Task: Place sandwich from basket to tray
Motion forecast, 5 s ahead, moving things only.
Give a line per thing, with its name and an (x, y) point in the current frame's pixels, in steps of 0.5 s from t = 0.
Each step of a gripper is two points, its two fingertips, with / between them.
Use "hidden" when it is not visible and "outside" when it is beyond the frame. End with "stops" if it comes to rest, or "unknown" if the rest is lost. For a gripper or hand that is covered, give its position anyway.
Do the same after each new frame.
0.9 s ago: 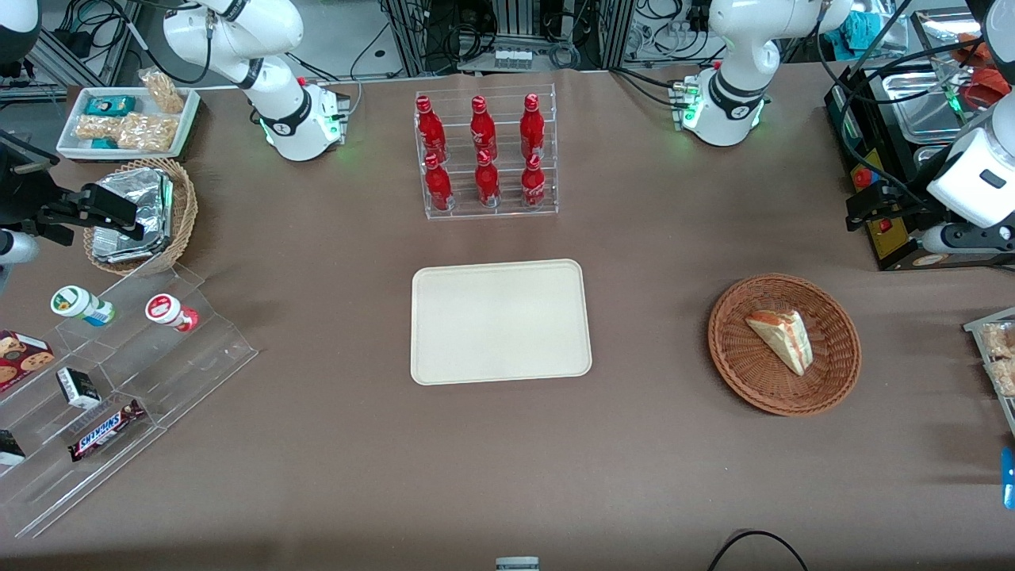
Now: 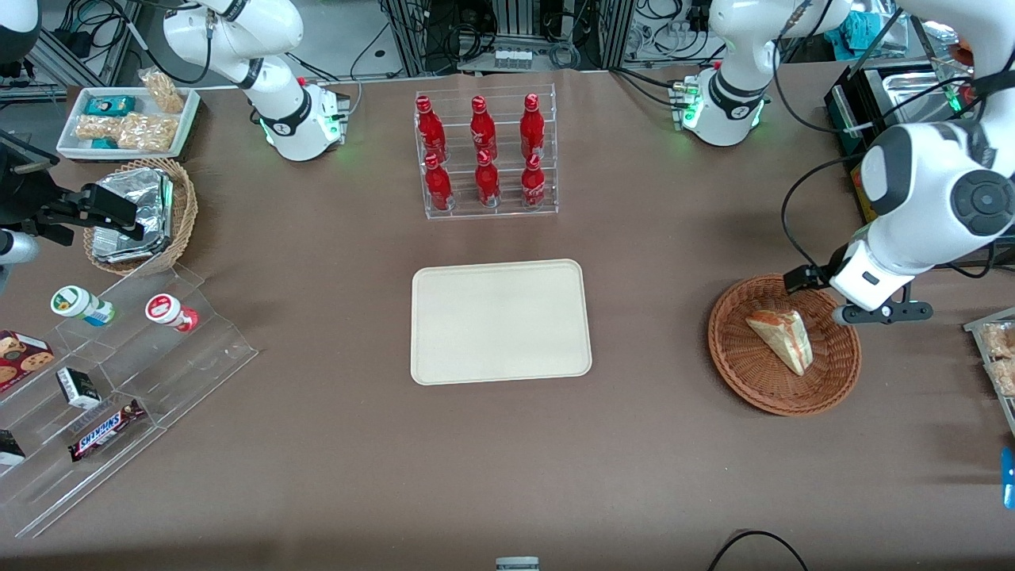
triangular sandwich: (782, 339) (782, 339) (782, 339) (779, 339) (765, 331) (697, 319) (592, 318) (514, 316) (495, 314) stops
gripper: (790, 289)/(840, 287) (791, 311)/(826, 287) (783, 337)/(804, 303) (773, 344)/(788, 321) (771, 319)/(778, 312) (694, 305)/(701, 305) (571, 302)/(578, 301) (508, 302)/(514, 301) (490, 300)/(496, 299) (483, 304)/(507, 298) (488, 300)/(533, 290)

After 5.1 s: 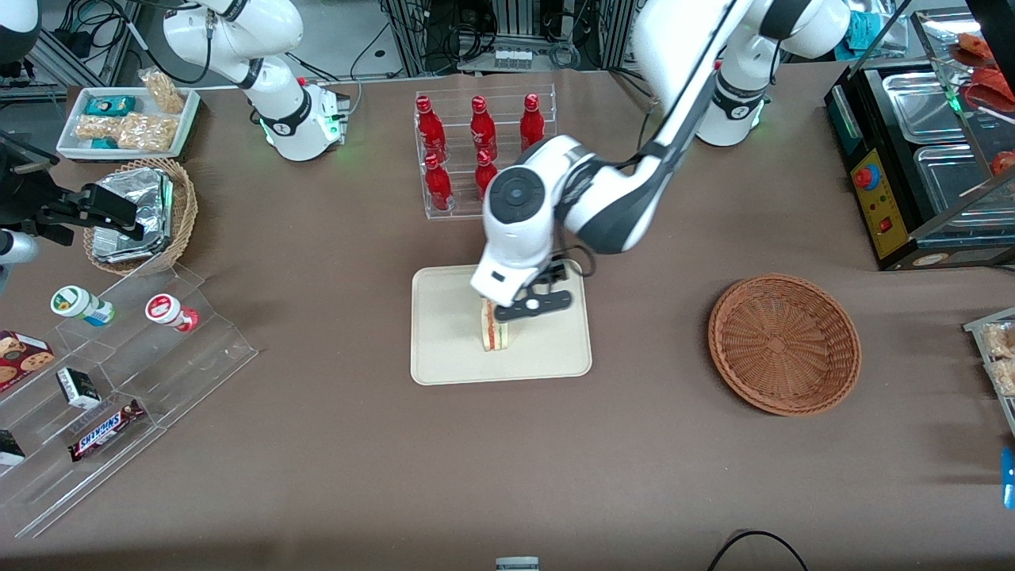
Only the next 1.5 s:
gripper: (502, 297)/(548, 286) (586, 307)/(633, 292) (687, 270)/(741, 265) (787, 226)/(845, 231)

